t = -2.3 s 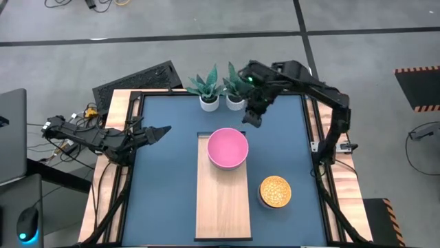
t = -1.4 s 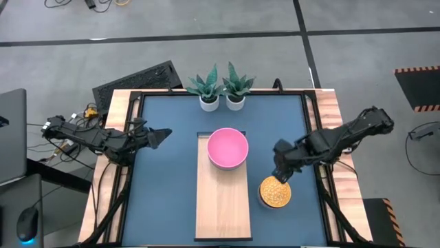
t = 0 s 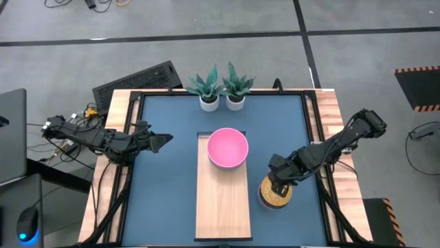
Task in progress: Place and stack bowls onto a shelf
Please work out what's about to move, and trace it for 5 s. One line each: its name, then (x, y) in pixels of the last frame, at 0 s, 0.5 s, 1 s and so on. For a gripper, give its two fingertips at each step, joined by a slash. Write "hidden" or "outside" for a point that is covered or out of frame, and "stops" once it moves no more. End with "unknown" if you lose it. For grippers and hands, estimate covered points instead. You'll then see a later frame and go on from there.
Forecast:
yellow patterned bowl: (276, 192) (262, 193) (248, 194) (234, 207) (230, 212) (230, 209) (231, 206) stops
robot's left gripper: (170, 135)/(172, 136) (171, 139)/(173, 140) (172, 142)/(173, 143) stops
robot's right gripper: (282, 179)/(283, 178) (278, 176)/(279, 175) (255, 183)/(256, 182) (241, 194)/(241, 193) (237, 198)/(238, 197) (237, 194)/(238, 193) (239, 191)/(240, 191) (236, 191)/(238, 188) (238, 190)/(240, 186) (260, 197)/(263, 193) (293, 193)/(303, 188)

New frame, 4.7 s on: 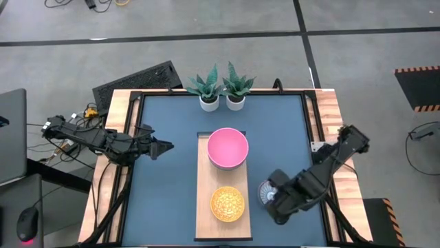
blue and white striped bowl: (274, 194) (274, 194) (274, 194) (274, 195) (270, 188) (265, 180) (242, 184) (232, 195) (230, 203) stops
robot's right gripper: (280, 198)/(284, 194) (287, 195)/(298, 190) (280, 191)/(288, 186) (283, 189)/(284, 189) (283, 187)/(284, 187) (279, 177)/(280, 176) (253, 175)/(254, 175) (244, 184)/(244, 184) (240, 191)/(241, 191) (241, 188)/(242, 188) (239, 187)/(239, 187)

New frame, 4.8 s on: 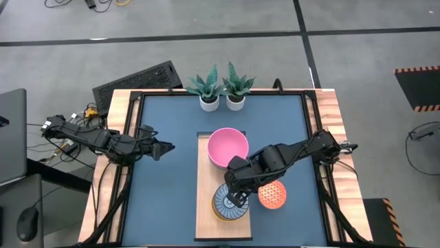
robot's right gripper: (241, 188)/(241, 187) (237, 187)/(237, 186) (236, 191)/(236, 190) (238, 188)/(239, 187) (238, 188)/(239, 186) (239, 187)/(240, 185) (237, 189)/(241, 182) (237, 184)/(240, 178) (238, 182)/(241, 178) (234, 181)/(234, 181) (245, 175)/(245, 175)

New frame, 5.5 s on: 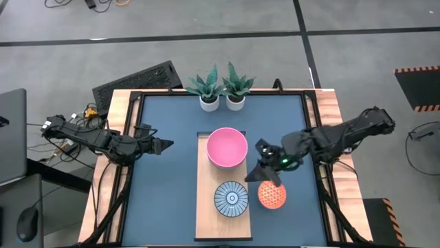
orange patterned bowl: (272, 194) (272, 194) (272, 194) (272, 194) (272, 194) (272, 194) (272, 194) (272, 194) (272, 193) (270, 187) (265, 174)
robot's right gripper: (245, 181)/(245, 181) (242, 188)/(242, 188) (243, 190)/(243, 190) (239, 185)/(239, 185) (233, 186)/(233, 186) (255, 176)/(255, 176) (277, 180)/(280, 177) (273, 186)/(276, 180) (274, 184)/(275, 183) (282, 181)/(283, 181) (276, 163)/(277, 163)

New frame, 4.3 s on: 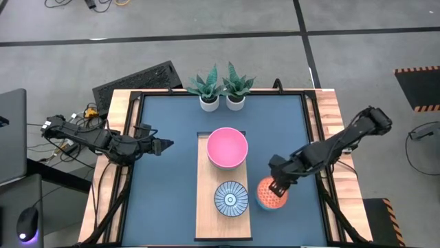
orange patterned bowl: (272, 192) (267, 179) (259, 174) (248, 182) (237, 190) (235, 194) (233, 196) (233, 197) stops
robot's right gripper: (277, 185)/(277, 184) (287, 166)/(287, 165) (259, 167)/(259, 166) (242, 177)/(243, 176) (240, 181)/(241, 180) (240, 182)/(240, 181) (240, 186)/(241, 184) (240, 185)/(241, 184) (239, 185)/(240, 184) stops

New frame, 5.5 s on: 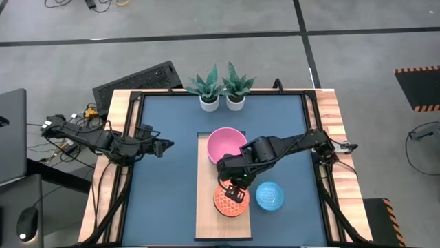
robot's left gripper: (170, 141)/(173, 143) (170, 141)/(173, 143) (170, 141)/(173, 142) (170, 141)/(173, 143) (173, 142)/(175, 144) (187, 167)/(187, 167) (206, 208)/(206, 208) (220, 222)/(220, 222) (221, 212)/(221, 212) (220, 217)/(220, 217) (222, 216)/(222, 216)
robot's right gripper: (237, 186)/(238, 184) (235, 185)/(238, 180) (233, 182)/(235, 178) (231, 177)/(231, 176) (246, 187)/(246, 186) (254, 197)/(254, 197) (257, 207)/(257, 207) (252, 199)/(252, 199) (249, 194)/(249, 193) (243, 189)/(243, 188) (234, 180)/(234, 180)

